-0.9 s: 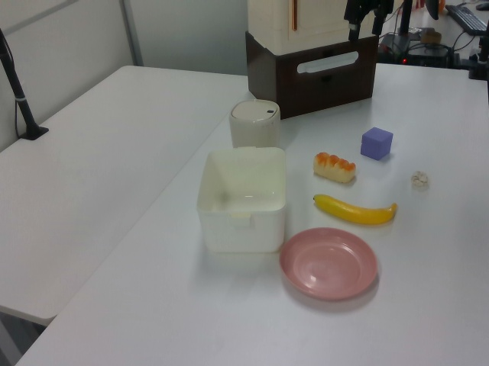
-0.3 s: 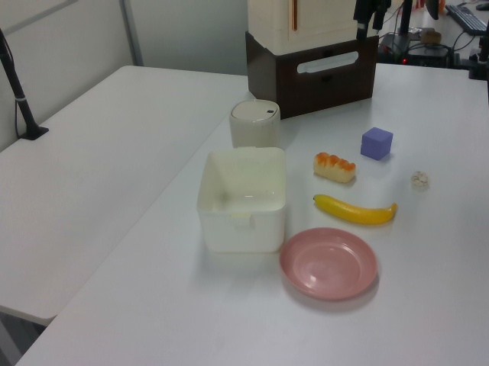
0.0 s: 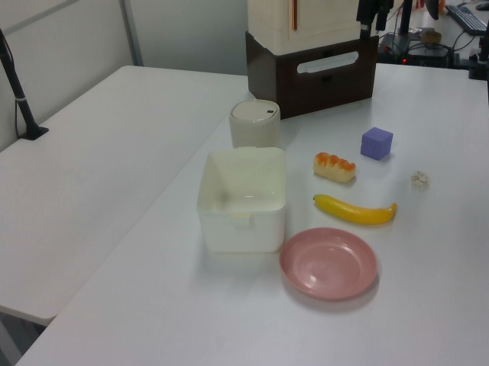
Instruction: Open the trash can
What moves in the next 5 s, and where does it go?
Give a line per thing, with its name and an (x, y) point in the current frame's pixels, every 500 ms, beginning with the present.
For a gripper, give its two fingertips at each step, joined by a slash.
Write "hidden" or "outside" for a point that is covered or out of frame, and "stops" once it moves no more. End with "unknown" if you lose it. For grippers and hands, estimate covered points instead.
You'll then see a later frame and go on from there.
gripper: (380, 31)/(365, 40) (381, 29)/(366, 40) (380, 30)/(365, 41) (379, 32)/(365, 42) (378, 33)/(364, 44) (376, 35)/(365, 46) (366, 51)/(362, 58) (328, 76)/(328, 76) (300, 89)/(300, 89) (281, 94)/(281, 95) (270, 101)/(270, 101)

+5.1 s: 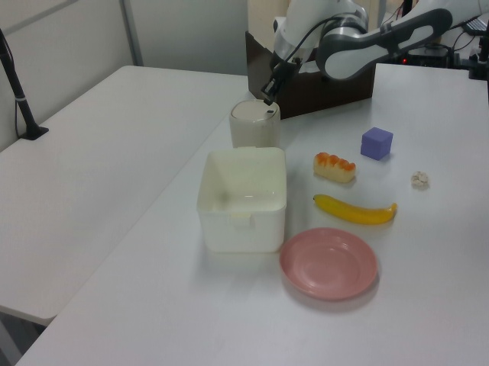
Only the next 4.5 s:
gripper: (268, 102)/(268, 102) (267, 106)/(267, 106) (264, 108)/(264, 108) (264, 96)/(264, 96) (298, 51)/(298, 51) (337, 41)/(337, 41) (363, 38)/(362, 38) (372, 42)/(359, 51) (380, 39)/(366, 50) (385, 34)/(369, 44)

